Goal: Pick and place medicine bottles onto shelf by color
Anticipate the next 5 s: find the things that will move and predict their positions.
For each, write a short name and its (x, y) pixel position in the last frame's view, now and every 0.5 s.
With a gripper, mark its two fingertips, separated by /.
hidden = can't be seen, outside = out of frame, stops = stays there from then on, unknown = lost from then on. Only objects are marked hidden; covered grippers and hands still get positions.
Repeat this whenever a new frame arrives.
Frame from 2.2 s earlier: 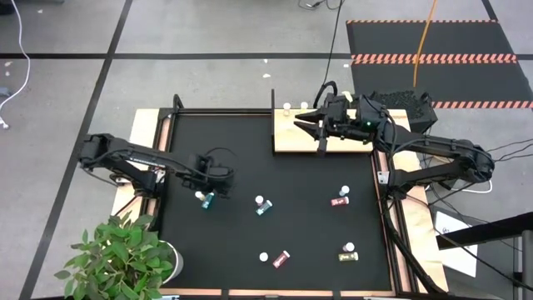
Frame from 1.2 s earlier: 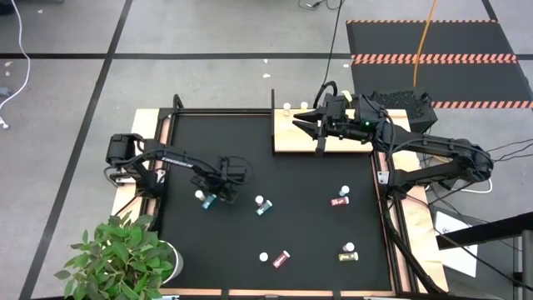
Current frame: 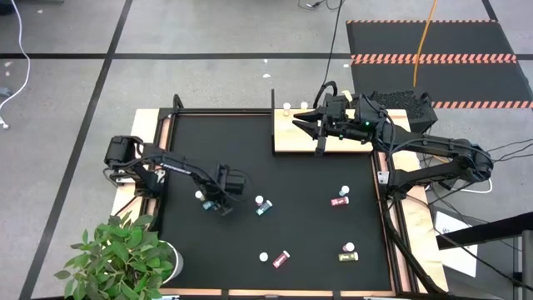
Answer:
blue medicine bottle: (211, 203) (214, 206) (228, 204) (259, 182) (272, 170) (280, 162) (288, 153) (289, 153) (289, 151) (300, 132) (317, 103)
left gripper: (209, 199)/(215, 208) (212, 203)/(216, 210) (226, 201)/(230, 207) (258, 179)/(258, 187) (272, 167)/(271, 175) (281, 158)/(279, 167) (289, 150)/(287, 158) (289, 149)/(288, 158) (289, 144)/(287, 157) (274, 127)/(274, 145) (247, 115)/(250, 131)
right gripper: (293, 116)/(292, 122) (293, 116)/(292, 122) (304, 109)/(303, 114) (302, 130)/(302, 140) (297, 138)/(299, 150) (293, 140)/(295, 153) (288, 142)/(291, 157) (288, 144)/(290, 156) (289, 142)/(290, 152) (302, 123)/(300, 131) (318, 100)/(313, 106)

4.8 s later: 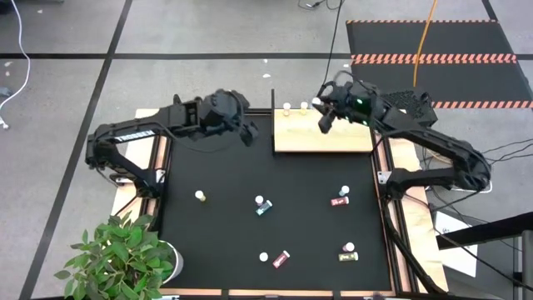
left gripper: (251, 112)/(254, 128) (242, 119)/(244, 136) (240, 118)/(242, 135) (239, 117)/(242, 133) (236, 118)/(238, 135) (229, 123)/(230, 139) (222, 142)/(222, 158) (220, 169)/(216, 185) (229, 171)/(223, 189) (213, 186)/(211, 205) (202, 193)/(204, 211)
right gripper: (317, 100)/(313, 107) (318, 99)/(314, 106) (320, 105)/(315, 111) (322, 105)/(316, 112) (323, 102)/(317, 111) (323, 98)/(319, 110) (320, 98)/(316, 111) (314, 105)/(309, 118) (308, 116)/(308, 130) (310, 125)/(314, 139) (313, 121)/(316, 136)

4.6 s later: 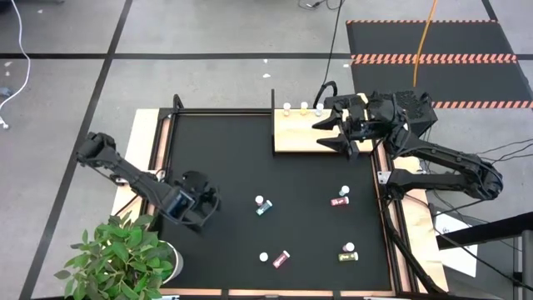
purple medicine bottle: (260, 202) (260, 202) (260, 202) (260, 202) (259, 201) (259, 201) (283, 192) (336, 171) (356, 163) stops
left gripper: (208, 190)/(207, 209) (200, 194)/(203, 211) (192, 198)/(199, 214) (195, 201)/(205, 215) (217, 200)/(227, 214) (239, 200)/(249, 213) (253, 200)/(263, 212) (265, 198)/(269, 207) (273, 198)/(272, 209) (268, 213)/(264, 225) (260, 233)/(252, 248)
right gripper: (311, 127)/(316, 141) (313, 120)/(316, 134) (315, 113)/(316, 128) (317, 112)/(318, 126) (321, 117)/(323, 132) (326, 123)/(327, 137) (327, 127)/(329, 140) (326, 127)/(328, 140) (326, 127)/(327, 140) (322, 131)/(324, 144) (317, 139)/(320, 151)

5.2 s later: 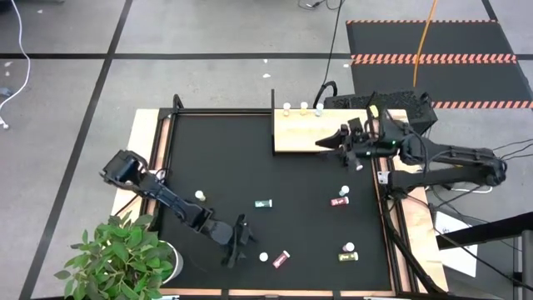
pink medicine bottle: (263, 257) (263, 257) (263, 261) (268, 251) (271, 231) (271, 207) (271, 184) stops
left gripper: (257, 242)/(247, 257) (266, 250)/(254, 262) (266, 256)/(260, 267) (269, 247)/(265, 256) (273, 227)/(270, 237) (273, 205)/(271, 214) (273, 182)/(272, 191) (273, 180)/(272, 188) stops
right gripper: (315, 142)/(318, 154) (308, 151)/(307, 163) (308, 149)/(307, 161) (309, 150)/(307, 162) (304, 156)/(302, 169) (289, 164)/(287, 180) (273, 172)/(273, 191) (267, 174)/(268, 190) (264, 176)/(266, 189) stops

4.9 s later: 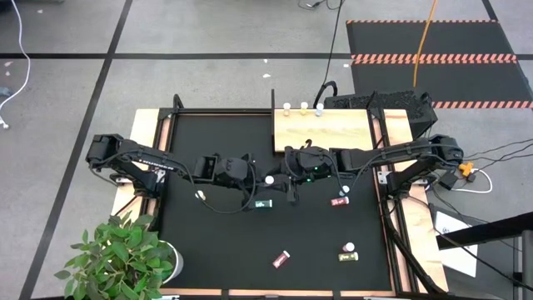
pink medicine bottle: (269, 182) (269, 180) (280, 162) (321, 114) (335, 107) stops
left gripper: (272, 179)/(271, 187) (269, 174)/(269, 190) (263, 172)/(266, 191) (259, 156)/(266, 174) (258, 153)/(266, 168) (258, 153)/(266, 165) (258, 152)/(266, 164) (258, 152)/(266, 164) (258, 154)/(265, 166) (257, 161)/(263, 174) (250, 167)/(255, 179)
right gripper: (264, 178)/(266, 187) (265, 177)/(266, 185) (278, 159)/(278, 166) (321, 111)/(317, 118) (335, 103)/(330, 109) (335, 105)/(331, 111) (335, 105)/(331, 111) (335, 105)/(331, 111) (336, 102)/(329, 111) (337, 93)/(326, 105) (328, 102)/(320, 116)

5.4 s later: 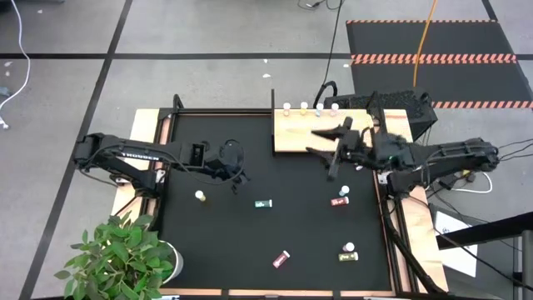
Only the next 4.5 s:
red medicine bottle: (340, 201) (340, 201) (340, 201) (340, 201) (340, 201) (340, 201) (340, 201) (340, 201) (345, 201) (344, 191)
left gripper: (245, 169)/(250, 181) (259, 174)/(264, 185) (274, 178)/(278, 190) (310, 188)/(313, 200) (334, 194)/(336, 207) (333, 195)/(334, 207) (334, 196)/(335, 206) (335, 197)/(336, 206) (339, 198)/(340, 206) (337, 187)/(337, 195)
right gripper: (311, 132)/(306, 148) (328, 159)/(322, 175) (344, 186)/(339, 201) (351, 191)/(346, 206) (355, 189)/(350, 204) (357, 187)/(352, 202) (357, 186)/(352, 202) (357, 186)/(352, 202) (364, 172)/(361, 192) (379, 152)/(380, 171)

